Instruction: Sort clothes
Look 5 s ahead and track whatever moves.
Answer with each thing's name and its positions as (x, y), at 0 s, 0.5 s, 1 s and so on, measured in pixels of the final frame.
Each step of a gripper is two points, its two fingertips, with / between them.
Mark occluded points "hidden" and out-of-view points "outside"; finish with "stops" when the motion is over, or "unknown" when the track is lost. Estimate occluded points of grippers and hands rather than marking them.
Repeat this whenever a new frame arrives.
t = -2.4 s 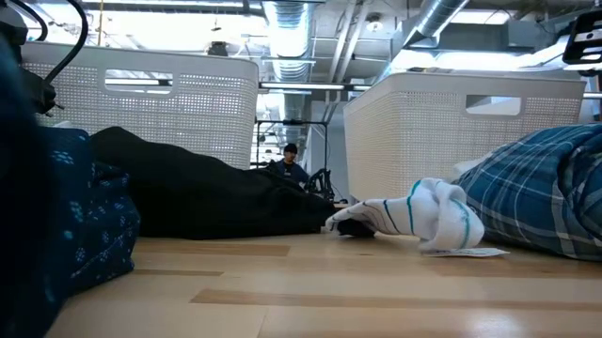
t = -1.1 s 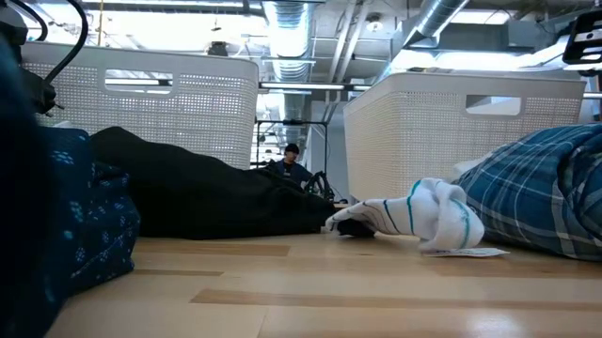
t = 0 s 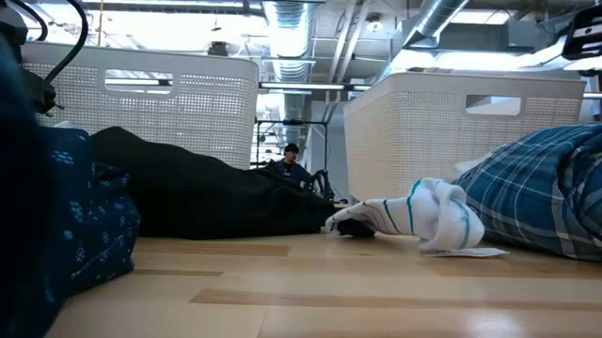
plain white sock: (494, 180) (494, 180) (494, 180) (494, 180) (492, 182) (491, 184) (484, 177) (460, 130) (431, 79) (386, 17) (386, 15)
robot's right gripper: outside outside outside outside (578, 85)/(532, 86) (567, 145)/(526, 129) (538, 146)/(537, 145) (518, 105)/(518, 105) outside outside outside

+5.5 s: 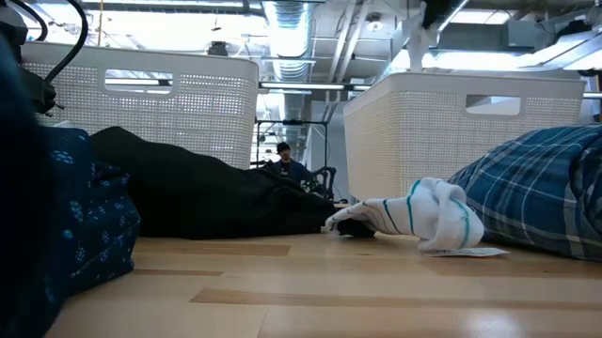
plain white sock: (56, 146) (56, 146) (56, 146) (56, 146) (56, 146) (56, 146) (56, 146) (54, 136) (54, 128) (57, 127) (59, 125)
robot's left gripper: (25, 227)/outside (25, 227)/outside (25, 227)/outside (25, 227)/outside (25, 227)/outside (25, 227)/outside (25, 227)/outside (51, 212)/outside (116, 110)/(53, 81) (125, 112)/(75, 76) (128, 36)/outside
robot's right gripper: (427, 25)/(427, 25) (445, 82)/(445, 82) (440, 122)/(440, 122) (426, 131)/(426, 132) (430, 126)/(436, 133) (404, 75)/(410, 90) (394, 20)/(395, 41) outside outside outside outside

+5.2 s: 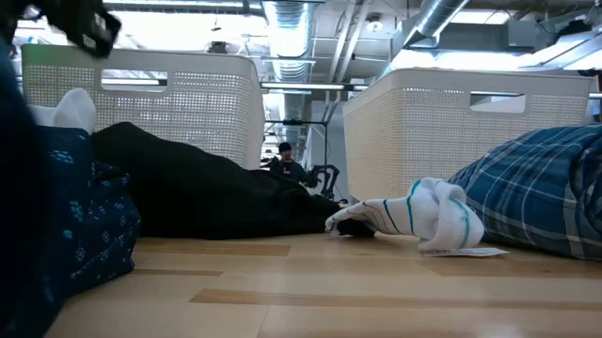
white sock with teal stripes: (419, 215) (419, 215) (419, 215) (419, 215) (419, 215) (410, 220) (388, 192) (341, 81) (336, 11) (321, 8) (315, 5)
robot's left gripper: outside outside outside (192, 2)/outside (223, 52)/(151, 13) (214, 68)/(146, 31) (228, 62)/(169, 33) outside outside outside outside
robot's right gripper: outside outside outside outside outside (482, 194)/(433, 187) (435, 228)/(433, 226) outside outside outside outside

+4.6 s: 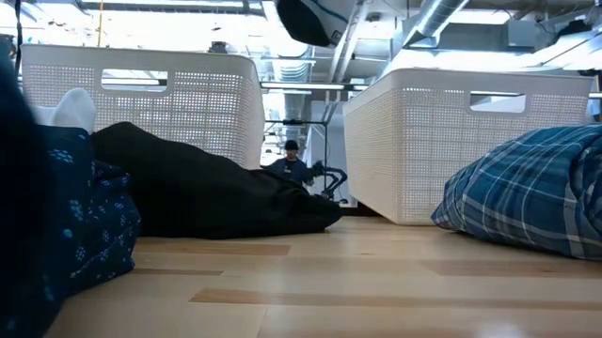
white sock with teal stripes: (315, 8) (315, 4) hidden hidden hidden hidden (436, 53) hidden hidden hidden hidden
robot's left gripper: outside outside outside outside outside outside (436, 30)/(437, 30) (437, 71)/(443, 69) (434, 69)/(446, 56) (411, 32)/(418, 16) outside

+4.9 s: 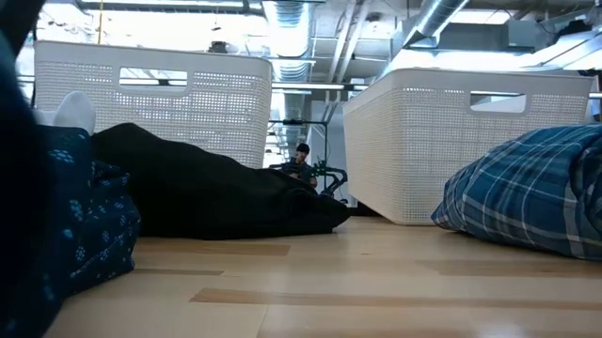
plain white sock: (60, 124) (60, 124) (60, 124) (60, 124) (60, 124) (50, 125) (53, 108) (85, 52) (169, 20) (219, 5) (210, 4)
robot's left gripper: outside outside outside (56, 22)/(12, 17) (43, 120)/(17, 126) (68, 165)/(64, 171) (95, 109)/(95, 109) outside outside outside outside

